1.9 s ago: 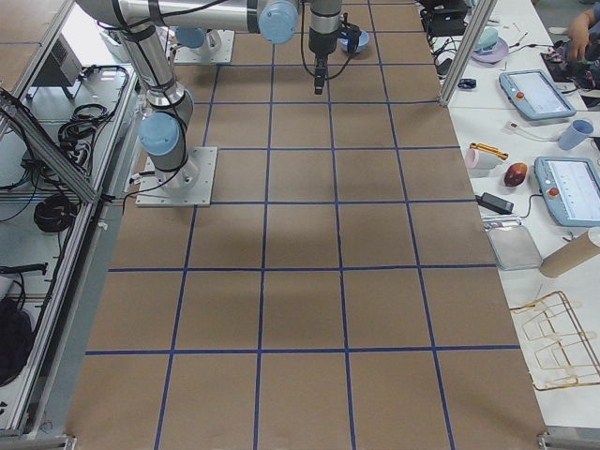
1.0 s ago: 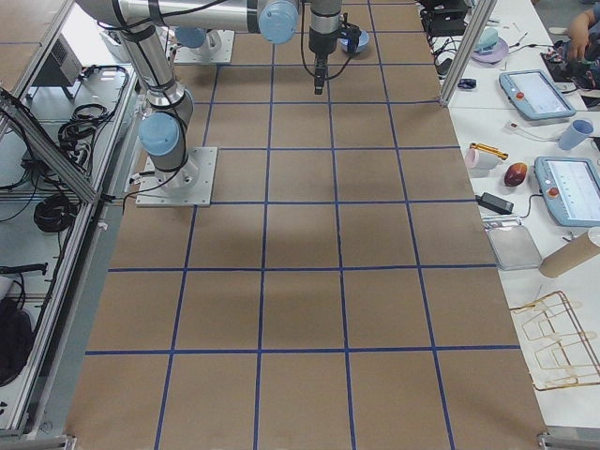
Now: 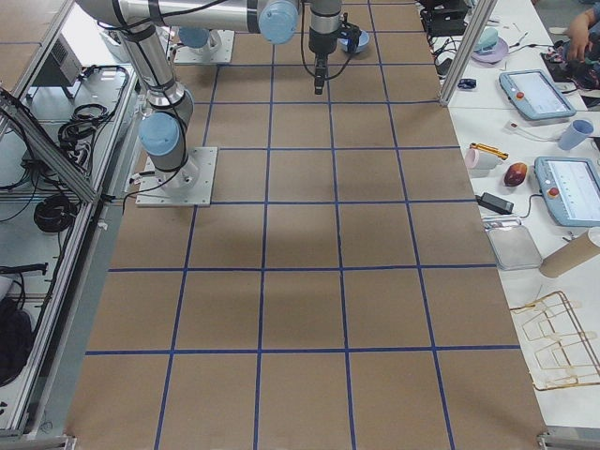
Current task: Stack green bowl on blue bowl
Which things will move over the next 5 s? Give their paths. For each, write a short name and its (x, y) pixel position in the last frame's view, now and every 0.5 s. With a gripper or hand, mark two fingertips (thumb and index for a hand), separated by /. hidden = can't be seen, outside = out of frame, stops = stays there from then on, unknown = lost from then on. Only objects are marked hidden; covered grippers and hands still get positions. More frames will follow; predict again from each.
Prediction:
hand on the right: (568, 52)/(572, 60) (568, 52)/(573, 60) (568, 52)/(572, 60) (571, 51)/(576, 59) (577, 50)/(584, 57) (583, 49)/(592, 55) stops
robot's left gripper: outside outside outside outside outside outside outside outside/(280, 2) outside/(280, 5) (279, 1)/(279, 6) (279, 5)/(279, 6)

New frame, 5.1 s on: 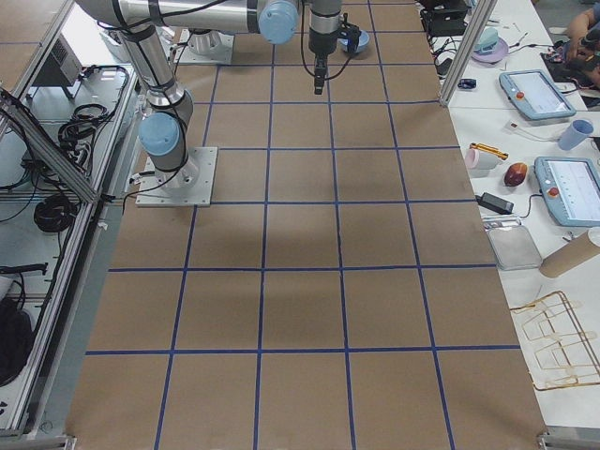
hand on the right: (583, 49)/(591, 55) (578, 50)/(584, 57) (572, 51)/(577, 59) (570, 51)/(573, 60) (578, 51)/(576, 60) (586, 51)/(579, 59) stops
robot's left gripper: (279, 5)/(279, 6) (278, 4)/(278, 5) outside outside outside outside outside outside (345, 9)/(346, 9) (345, 19)/(346, 19) (345, 23)/(345, 23)

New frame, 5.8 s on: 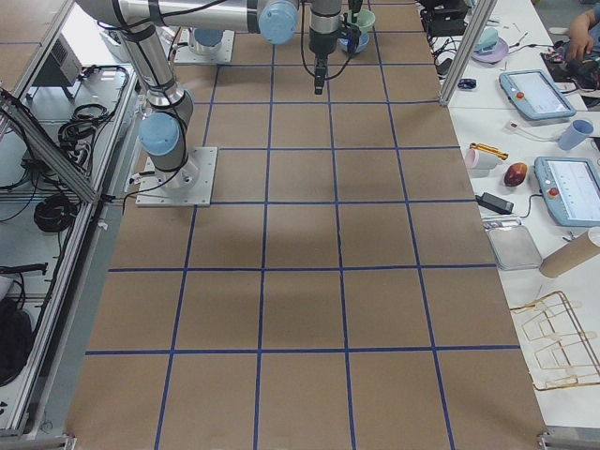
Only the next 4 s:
green bowl: (360, 21) (356, 30) stops
robot's left gripper: (346, 24)/(347, 24) (344, 25)/(345, 25) (342, 19)/(348, 21) (341, 5)/(349, 8) outside outside outside outside outside

